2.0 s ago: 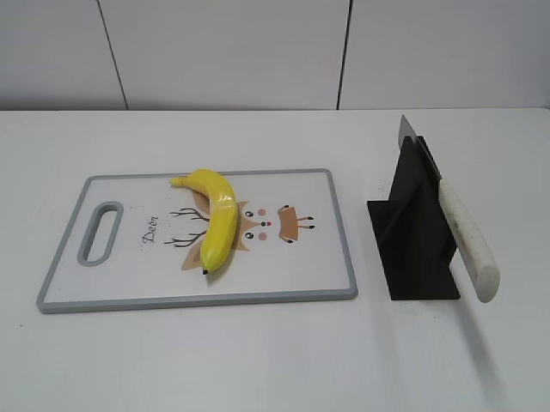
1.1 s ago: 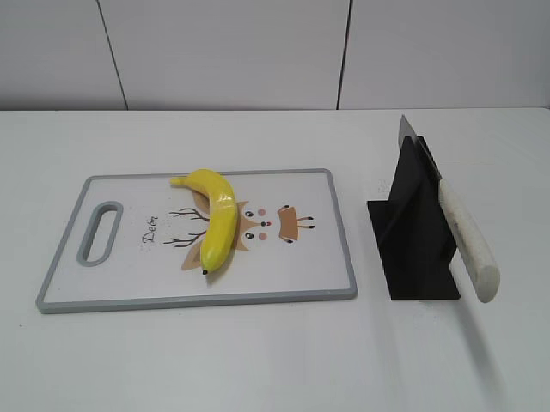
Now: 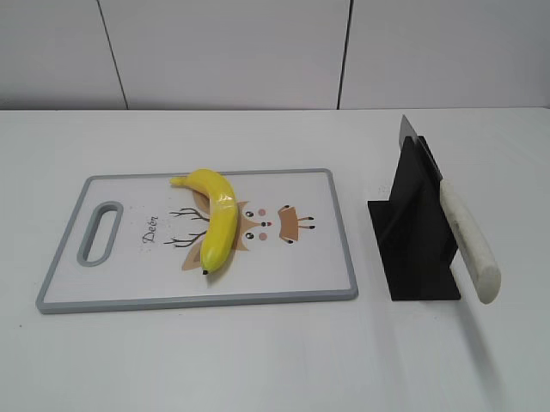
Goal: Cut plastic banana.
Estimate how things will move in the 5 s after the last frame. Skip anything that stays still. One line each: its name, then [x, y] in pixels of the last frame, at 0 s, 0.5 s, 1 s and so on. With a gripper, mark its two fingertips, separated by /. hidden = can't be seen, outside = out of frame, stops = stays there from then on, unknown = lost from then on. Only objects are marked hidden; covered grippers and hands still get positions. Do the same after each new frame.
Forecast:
white-handled knife: [448, 201] [448, 201] [448, 201] [448, 201] [448, 201] [451, 193] [459, 148] [442, 73] [386, 60] [322, 74] [260, 112]
robot's left gripper: outside outside outside outside outside outside outside outside outside outside [108, 39]/[108, 85]
robot's right gripper: outside outside outside [464, 242]/[528, 235] [424, 266]/[474, 265] [445, 263]/[463, 263] [464, 199]/[483, 200] [474, 121]/[491, 117] [433, 92]/[446, 84] [374, 103]/[380, 94] [327, 133]/[327, 123]

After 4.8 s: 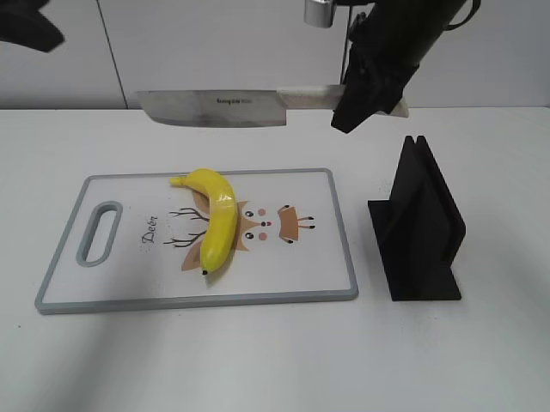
white-handled knife: [266, 105] [251, 124] [248, 135] [257, 170] [261, 159] [257, 121] [253, 100] [270, 103] [340, 62] [395, 63] [478, 111]
robot's left gripper: outside/[46, 46] [148, 100]/[142, 139] [152, 135]/[152, 136] [183, 192]/[183, 192] [186, 188]/[186, 189] [159, 118]/[159, 118] [160, 115]/[160, 118] [138, 6]/[153, 62] outside/[18, 5] outside outside
robot's right gripper: [338, 125]/[339, 116] [319, 146]/[318, 137] [312, 145]/[311, 136] [318, 210]/[317, 201] [323, 206]/[323, 197] [338, 122]/[338, 110] [338, 121]/[338, 109] [340, 116]/[340, 106] [379, 85]/[388, 78] [415, 84]/[430, 80] [486, 143]/[505, 143]

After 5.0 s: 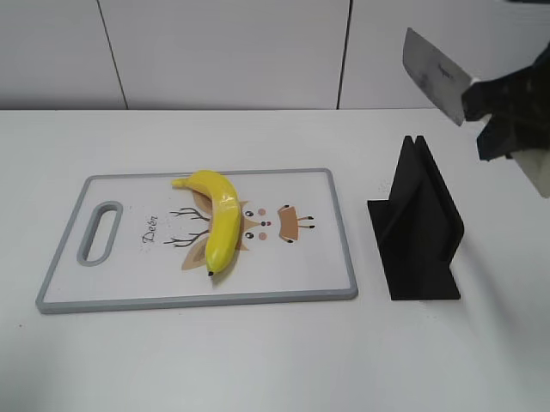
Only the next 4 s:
white-handled knife: [478, 111] [473, 143] [472, 144] [464, 166] [455, 187] [449, 204] stops
robot's right gripper: [486, 143]/[505, 143] [475, 180]/[494, 181] [474, 180]/[493, 182] [457, 219]/[475, 220] [448, 229]/[480, 232] [466, 232]/[540, 229] outside outside outside

